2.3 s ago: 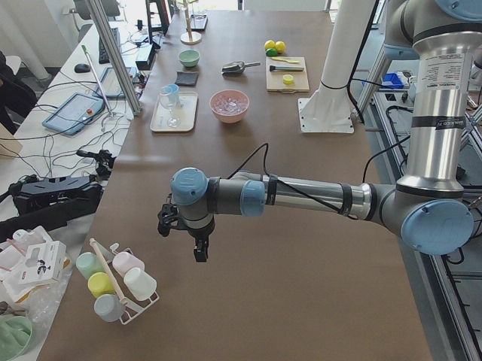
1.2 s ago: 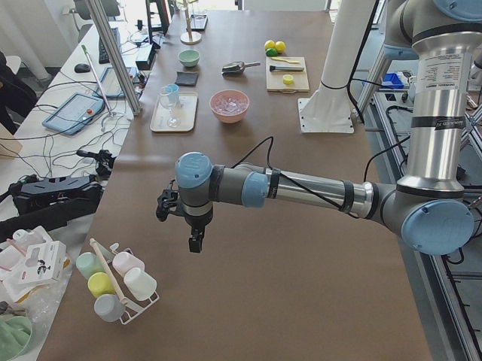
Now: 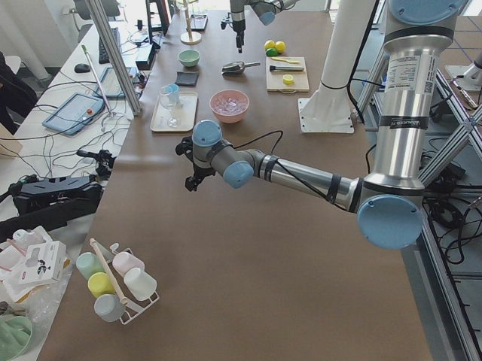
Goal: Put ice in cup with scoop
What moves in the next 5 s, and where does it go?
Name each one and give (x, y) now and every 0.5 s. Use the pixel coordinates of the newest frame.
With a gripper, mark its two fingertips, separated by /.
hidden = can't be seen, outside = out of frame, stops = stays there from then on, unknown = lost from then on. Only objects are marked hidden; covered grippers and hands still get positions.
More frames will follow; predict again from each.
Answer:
metal scoop: (237, 68) (237, 68) (237, 68) (237, 68) (237, 68) (237, 67) (238, 65) (239, 64) (237, 53) (234, 41) (232, 41)
robot's left gripper: (194, 190)/(211, 176) (198, 167)/(216, 156) (195, 156)/(214, 150) (191, 148)/(211, 144) (193, 148)/(212, 144) (202, 139)/(221, 137) (206, 130)/(224, 131) (204, 126)/(222, 128) (208, 125)/(226, 128) (210, 123)/(228, 125) (213, 120)/(230, 122)
robot's right gripper: (239, 51)/(240, 44) (240, 61)/(242, 54) (241, 64)/(243, 57) (246, 67)/(248, 60) (248, 67)/(248, 60) (248, 67)/(249, 63) (248, 67)/(249, 64) (249, 65)/(249, 63) (255, 49)/(254, 47) (247, 37)/(245, 35) (243, 32)/(241, 31)

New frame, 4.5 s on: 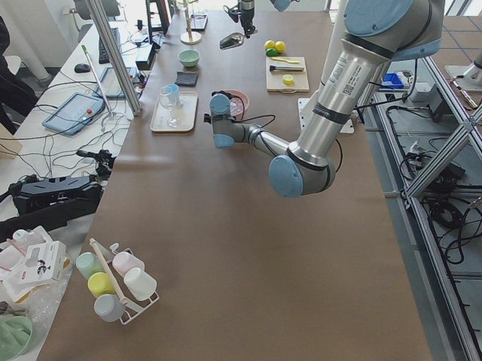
metal scoop: (234, 40) (231, 41) (229, 44) (231, 52) (232, 61) (234, 68) (235, 73) (236, 77) (237, 79) stops
robot's right gripper: (247, 37)/(245, 35) (243, 32)/(241, 30) (236, 33)/(232, 32) (235, 36)/(231, 36) (237, 49)/(234, 49) (237, 49)/(233, 49) (237, 52)/(234, 52) (239, 56)/(236, 56) (242, 60)/(239, 60) stops

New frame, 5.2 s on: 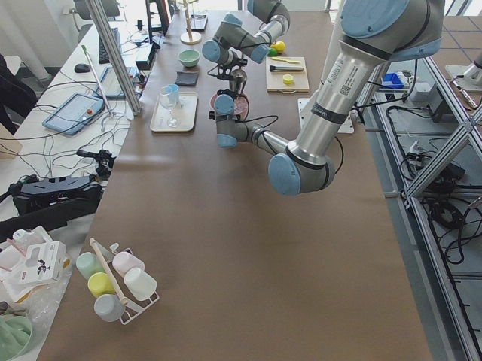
metal scoop: (238, 81) (238, 83) (237, 83) (237, 83) (236, 83) (235, 86) (233, 89) stops
robot's right gripper: (243, 63)/(239, 62) (244, 64)/(240, 64) (243, 65)/(239, 65) (242, 66)/(239, 65) (242, 65)/(238, 65) (239, 69)/(236, 68) (239, 73)/(236, 72) (241, 75)/(237, 74) (240, 77)/(236, 76) stops

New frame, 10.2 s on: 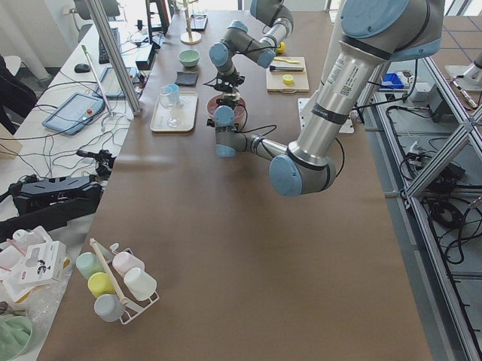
metal scoop: (230, 97) (230, 98) (229, 98) (230, 97) (232, 95) (236, 90) (240, 86) (242, 84) (239, 86) (236, 88) (235, 89)
robot's right gripper: (236, 83)/(233, 83) (236, 84)/(232, 84) (234, 85)/(231, 85) (235, 84)/(231, 84) (237, 82)/(233, 81) (241, 76)/(237, 75) (244, 67)/(240, 67) (247, 64)/(243, 64) (246, 64)/(242, 64) (241, 71)/(237, 70) (240, 69)/(236, 69)

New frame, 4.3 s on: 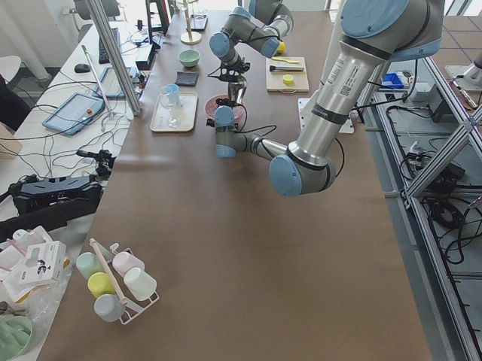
metal scoop: (237, 88) (235, 89) (233, 90) (231, 92) (229, 94) (227, 96) (227, 98) stops
robot's right gripper: (242, 70)/(239, 70) (240, 69)/(236, 69) (239, 71)/(235, 70) (236, 74)/(232, 74) (234, 79)/(230, 78) (233, 82)/(229, 81) (232, 83)/(228, 82) (231, 85)/(228, 85) stops

